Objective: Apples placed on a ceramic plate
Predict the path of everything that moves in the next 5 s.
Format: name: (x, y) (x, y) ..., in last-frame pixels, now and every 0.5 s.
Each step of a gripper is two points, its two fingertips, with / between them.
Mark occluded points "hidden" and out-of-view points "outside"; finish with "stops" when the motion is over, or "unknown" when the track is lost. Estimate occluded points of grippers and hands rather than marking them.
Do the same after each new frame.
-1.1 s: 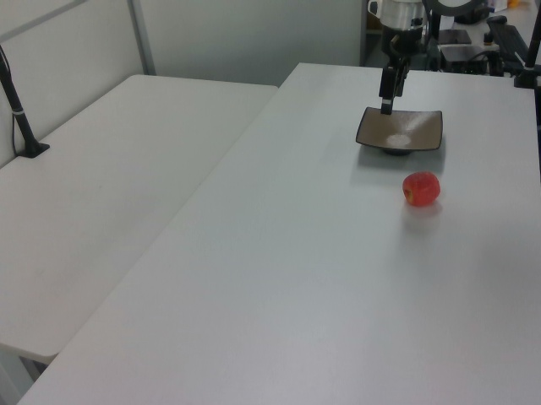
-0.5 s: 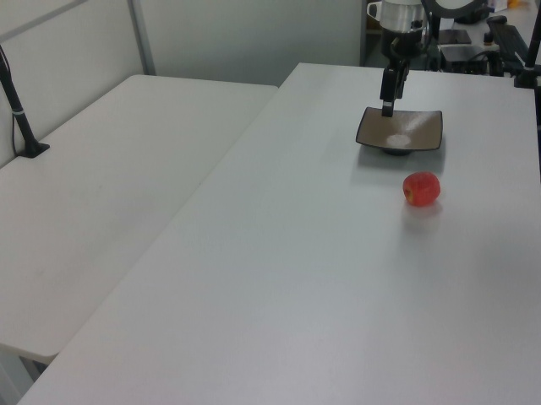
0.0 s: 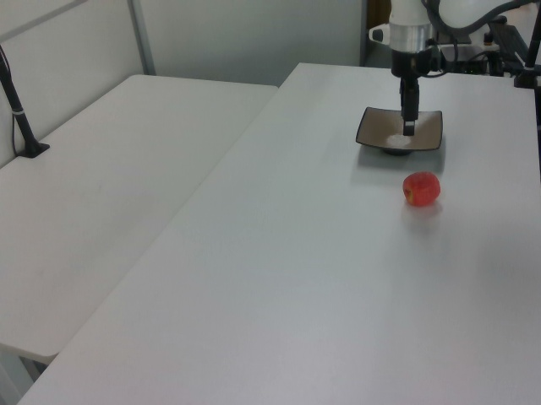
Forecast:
red apple: (421, 189) (421, 189) (421, 189) (421, 189) (420, 184) (408, 150) (388, 108) (386, 108) (386, 117) (406, 114) (394, 130)
gripper: (406, 117)/(408, 134) (414, 140)/(426, 158) (411, 162)/(426, 181) (417, 174)/(432, 191) (417, 177)/(430, 190) (407, 136)/(417, 151) (390, 95)/(394, 111) (389, 88)/(395, 105) (388, 81)/(397, 102) stops

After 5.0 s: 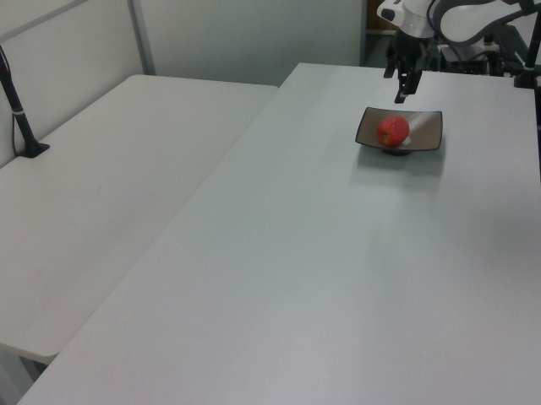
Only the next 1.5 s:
gripper: (389, 79)/(399, 102) (406, 76)/(407, 90) (407, 92)/(402, 107) (406, 93)/(402, 107)

